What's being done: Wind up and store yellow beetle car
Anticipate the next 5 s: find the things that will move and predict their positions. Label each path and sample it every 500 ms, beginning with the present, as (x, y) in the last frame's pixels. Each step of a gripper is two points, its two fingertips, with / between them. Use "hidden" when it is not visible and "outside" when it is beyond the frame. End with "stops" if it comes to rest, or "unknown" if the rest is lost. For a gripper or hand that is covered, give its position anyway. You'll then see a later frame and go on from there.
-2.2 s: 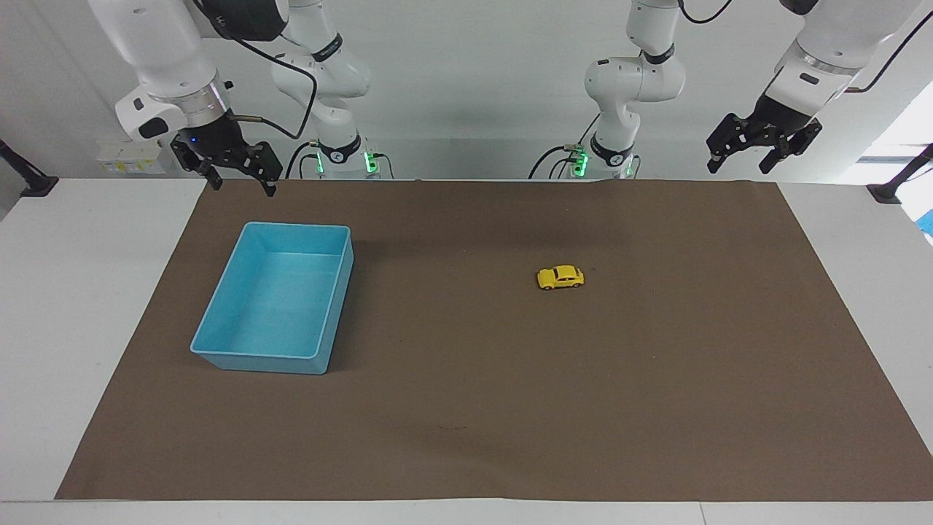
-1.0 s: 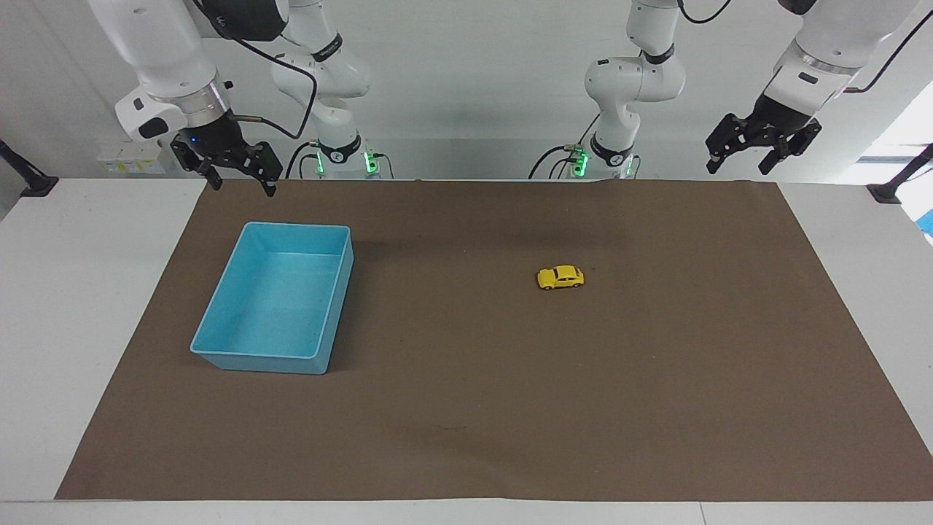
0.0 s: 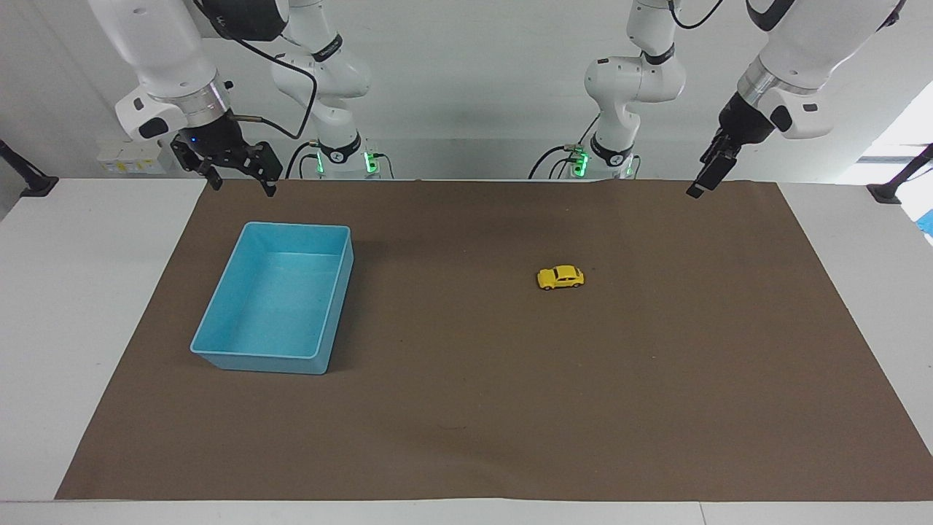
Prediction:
yellow beetle toy car: (560, 277) (560, 277) (560, 277) (560, 277) (560, 277) (559, 277) (558, 277) (581, 276) (604, 276) (608, 276) (535, 293)
robot's left gripper: (695, 193)/(708, 163) (662, 233)/(644, 197) (626, 258)/(605, 225) (581, 282)/(562, 253) (571, 286)/(552, 259) (566, 284)/(553, 266) (565, 282)/(556, 270) (588, 281)/(579, 269) (614, 282)/(605, 269) (628, 291)/(610, 268) (638, 296)/(615, 266)

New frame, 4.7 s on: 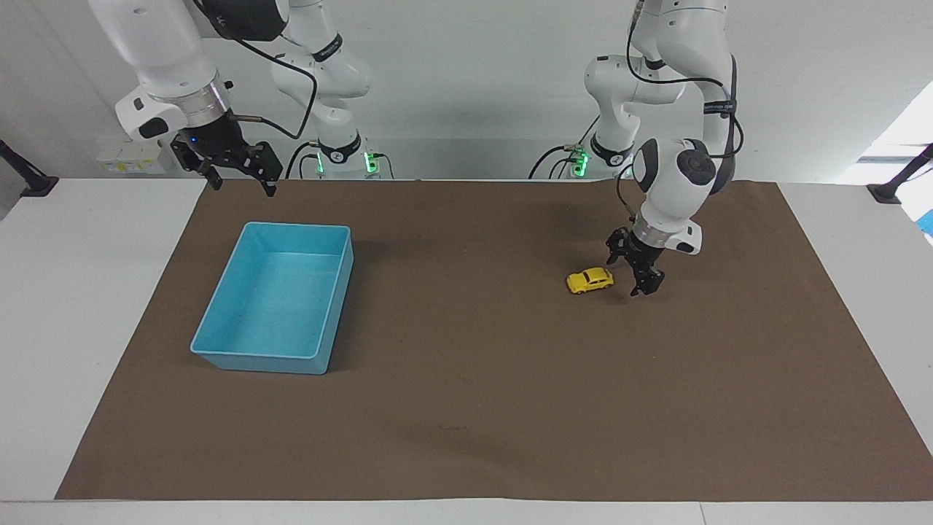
yellow beetle toy car: (590, 280) (481, 305) (398, 328) (367, 337) stops
robot's left gripper: (635, 295)/(612, 266) (641, 296)/(617, 266) (641, 298)/(616, 267) (653, 289)/(625, 256) (661, 278)/(640, 245) (699, 253)/(689, 222) (720, 233)/(726, 210) (702, 203)/(743, 196) (707, 188)/(756, 189) (695, 184)/(744, 186) (704, 175)/(754, 177)
robot's right gripper: (220, 186)/(270, 192) (220, 186)/(270, 192) (220, 186)/(270, 192) (220, 186)/(270, 192) (217, 185)/(267, 192) (234, 199)/(283, 202) (268, 229)/(316, 231) (303, 258)/(345, 273) (320, 260)/(346, 290) (343, 277)/(351, 315) (369, 301)/(369, 339)

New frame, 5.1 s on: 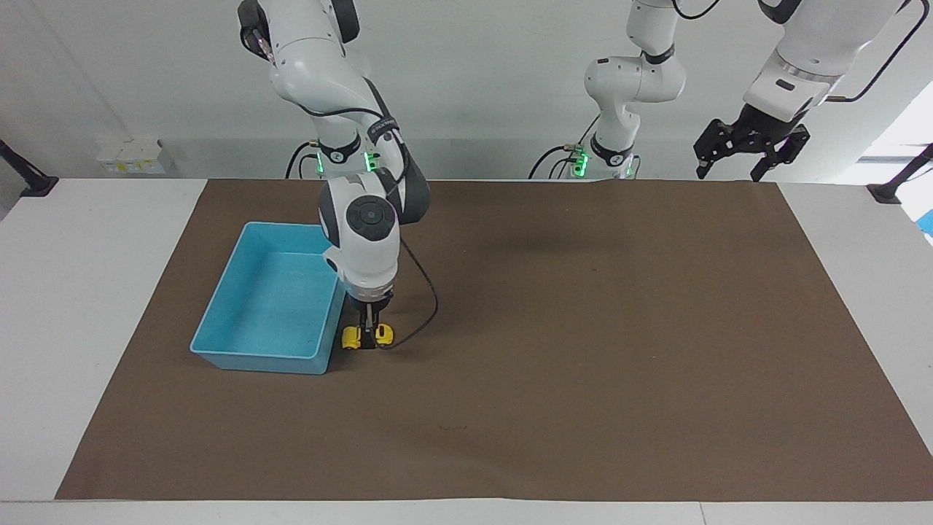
yellow beetle toy car: (367, 337) (367, 337) (366, 332) (377, 323) (377, 302) (366, 276) (338, 253) (296, 246) (274, 250) (280, 261) (278, 276)
robot's right gripper: (370, 305)/(368, 343) (370, 312)/(367, 349) (365, 324)/(365, 344) (376, 317)/(377, 336) (377, 300)/(381, 319) (366, 265)/(376, 282) (339, 242)/(357, 256) (292, 235)/(315, 243) (269, 242)/(292, 246) (275, 258)/(297, 260) (272, 272)/(293, 274)

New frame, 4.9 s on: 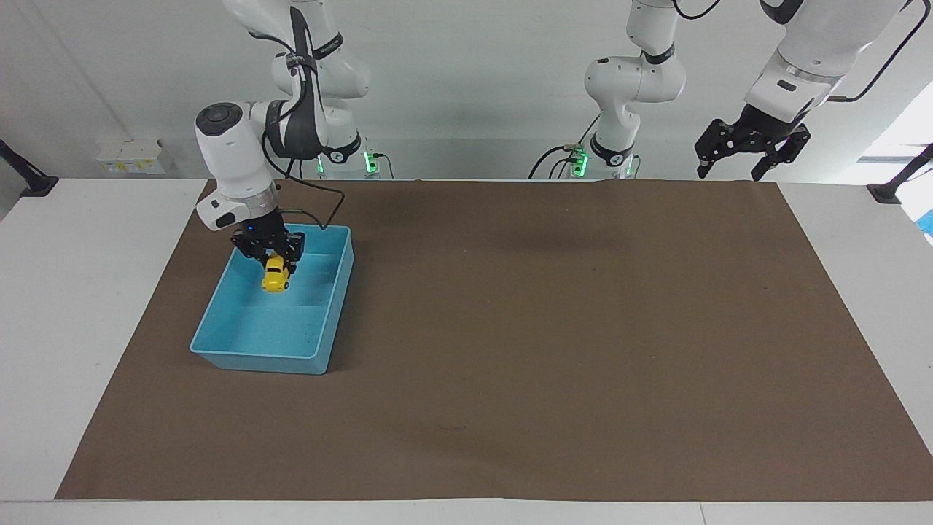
yellow beetle toy car: (276, 273) (285, 288) (290, 298) stops
robot's right gripper: (270, 269)/(291, 271) (279, 283)/(300, 285) (285, 295)/(305, 296) (279, 295)/(312, 296) (261, 283)/(301, 285) (238, 266)/(281, 271) (228, 227)/(276, 233) (213, 183)/(263, 190) (206, 168)/(258, 175) stops

